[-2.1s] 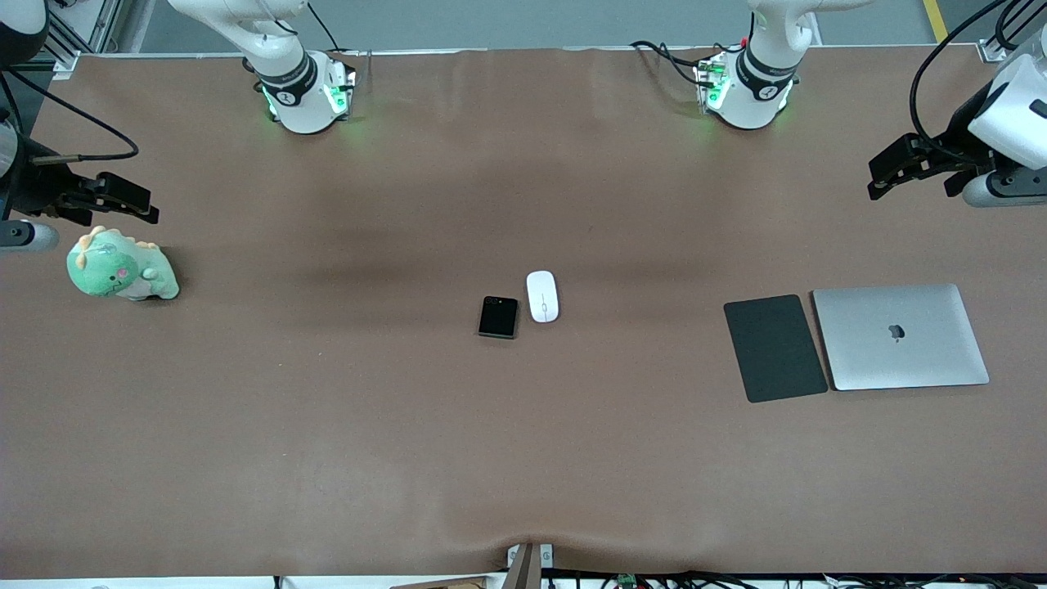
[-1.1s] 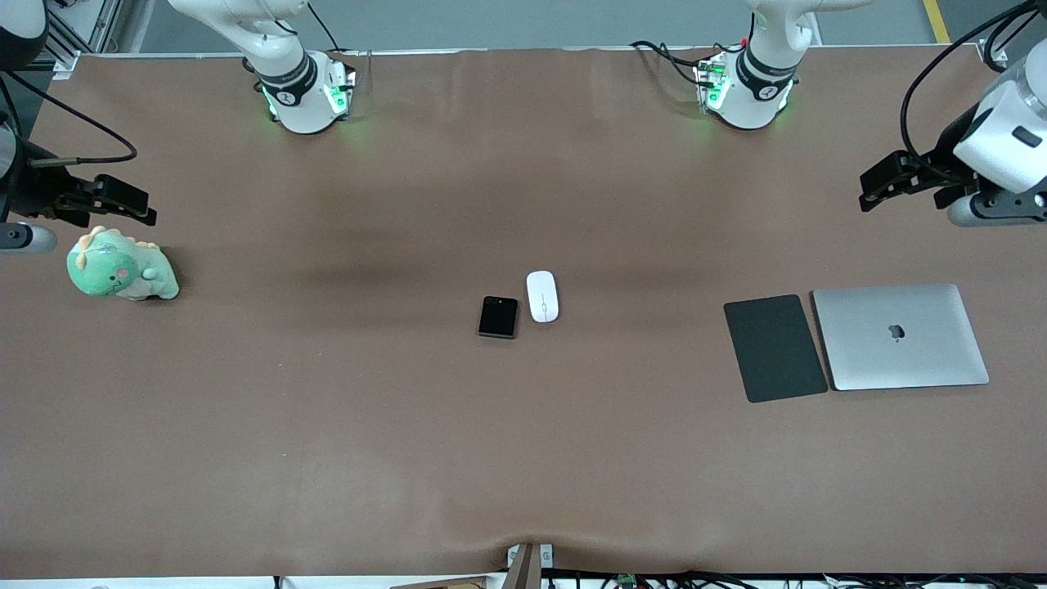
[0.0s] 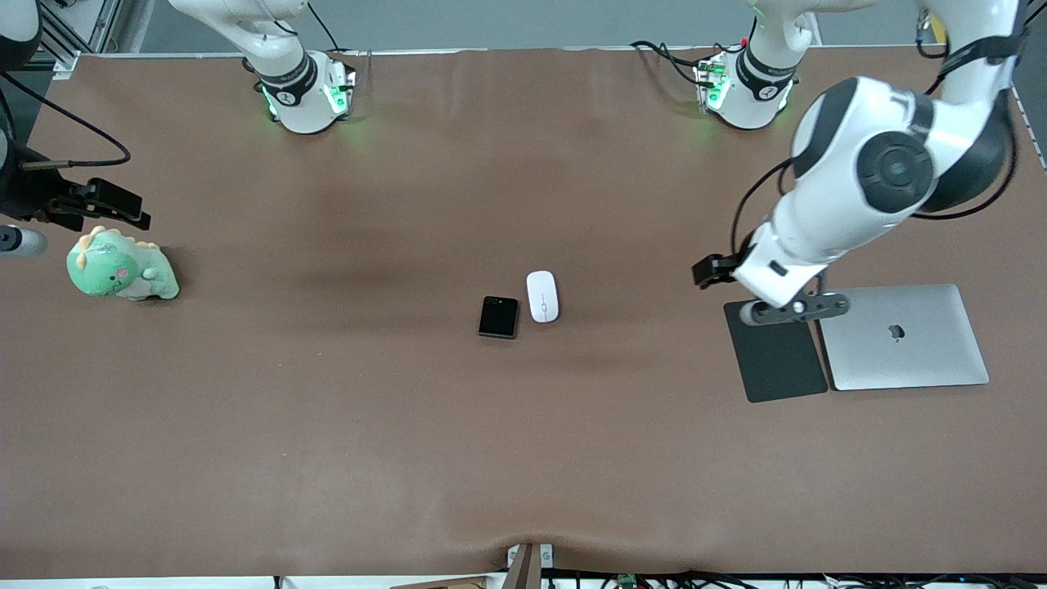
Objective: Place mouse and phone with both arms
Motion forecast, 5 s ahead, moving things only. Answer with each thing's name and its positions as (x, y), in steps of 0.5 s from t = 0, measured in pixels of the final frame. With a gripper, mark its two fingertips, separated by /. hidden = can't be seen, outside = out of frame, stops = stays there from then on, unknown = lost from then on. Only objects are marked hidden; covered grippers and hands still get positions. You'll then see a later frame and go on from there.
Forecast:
robot's left gripper: (703, 284)/(757, 278) (627, 294)/(677, 287) (575, 298)/(621, 288) (540, 292)/(582, 284) (526, 296)/(564, 288) (522, 301)/(557, 295) (524, 303)/(555, 297) (527, 304)/(552, 300) (530, 311)/(555, 307) (568, 329)/(596, 323) (646, 346)/(677, 340)
robot's right gripper: (85, 226)/(147, 224) (85, 226)/(147, 225) (87, 228)/(149, 226) (88, 230)/(150, 229) (90, 236)/(151, 234) (102, 244)/(161, 242) (159, 251)/(218, 243) (182, 264)/(239, 254) (192, 272)/(248, 262) (253, 295)/(304, 285) (331, 321)/(380, 315)

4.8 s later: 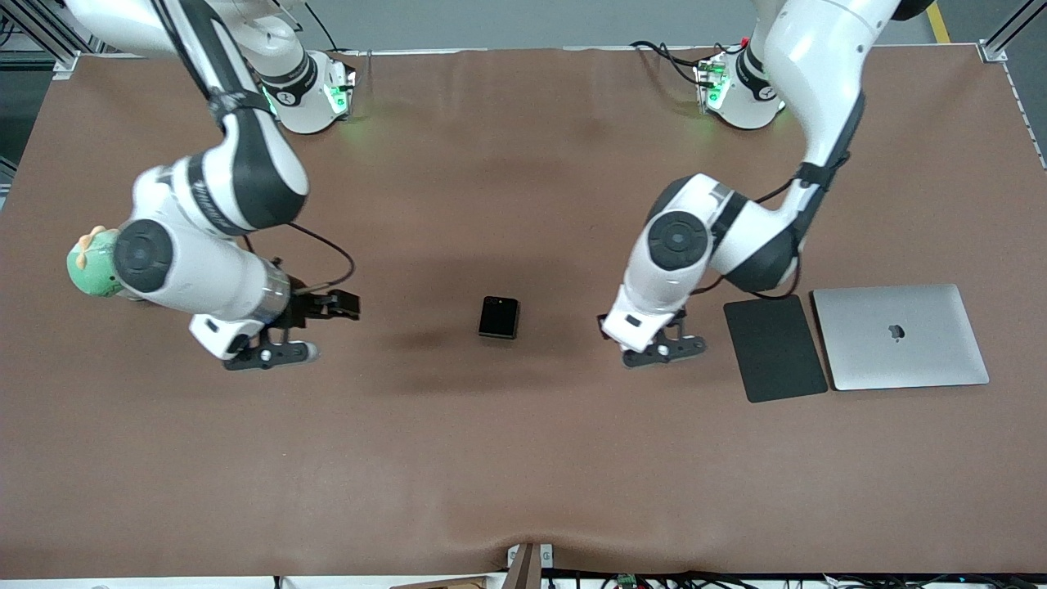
white computer mouse: hidden hidden (749, 345) (786, 346) (780, 349) stops
small black phone: (499, 317) (499, 317) (499, 317) (499, 317) (499, 317) (499, 317) (499, 317) (499, 317) (484, 323) (410, 324) (303, 318)
robot's left gripper: (614, 337)/(644, 331) (674, 351)/(705, 346) (746, 356)/(776, 353) (781, 356)/(808, 350) (763, 358)/(788, 353) (767, 360)/(792, 355) (765, 359)/(789, 355) (762, 360)/(795, 354) (766, 366)/(807, 359) (809, 364)/(858, 355) (854, 333)/(914, 321)
robot's right gripper: (304, 321)/(353, 313) (350, 327)/(397, 322) (418, 324)/(463, 323) (463, 322)/(505, 322) (475, 322)/(517, 323) (475, 325)/(516, 327) (478, 325)/(519, 328) (482, 326)/(516, 329) (467, 335)/(501, 340) (392, 338)/(428, 341) (284, 329)/(323, 326)

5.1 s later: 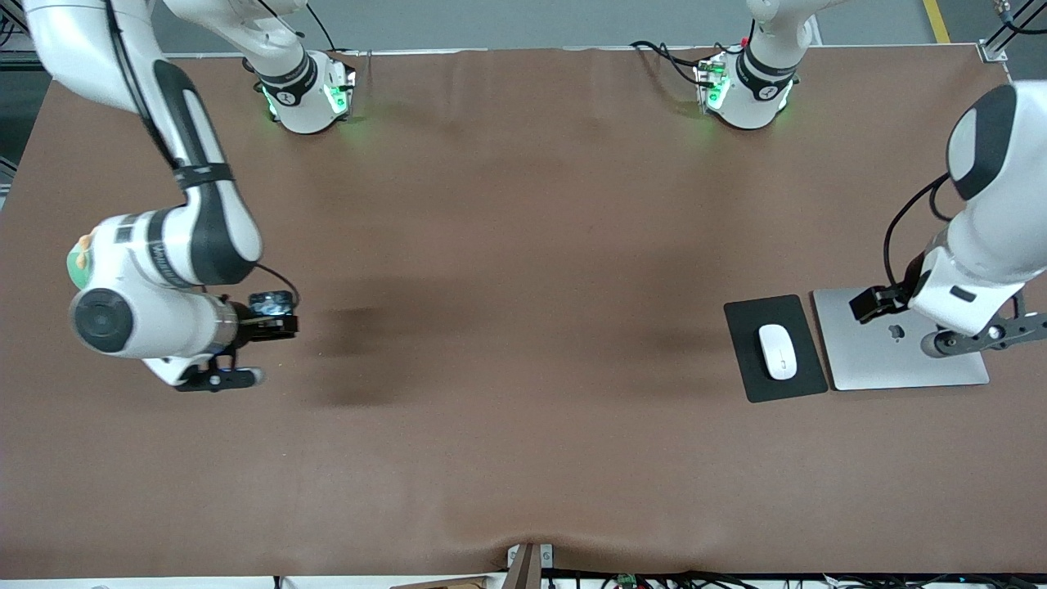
small black phone: (272, 316) (207, 325) (198, 306) stops
robot's left gripper: (863, 318)/(926, 305) (872, 291)/(940, 279) (899, 263)/(970, 253) (900, 231)/(970, 223) (886, 201)/(955, 194) (883, 189)/(953, 182) stops
robot's right gripper: (253, 329)/(292, 326) (188, 336)/(223, 335) (180, 316)/(213, 317) (184, 313)/(216, 313) (185, 313)/(221, 312) (176, 321)/(217, 319) (172, 313)/(219, 313) (134, 270)/(190, 268) (132, 225)/(194, 217) (93, 213)/(159, 209) (93, 211)/(159, 211)

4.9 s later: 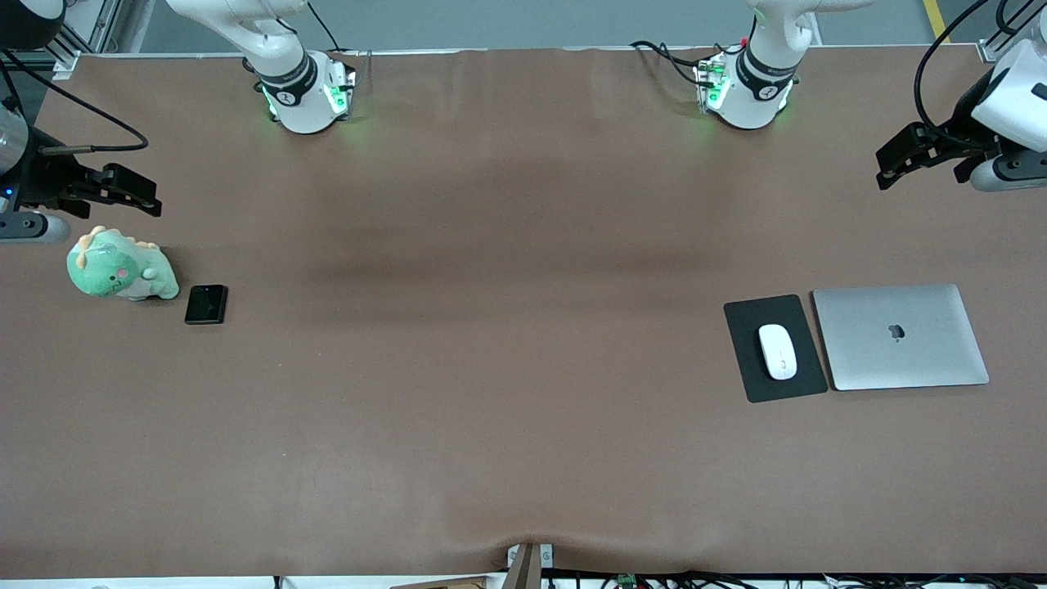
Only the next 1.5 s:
robot's right gripper: (92, 212)/(158, 210) (87, 210)/(151, 213) (65, 205)/(132, 208) (67, 209)/(133, 213)

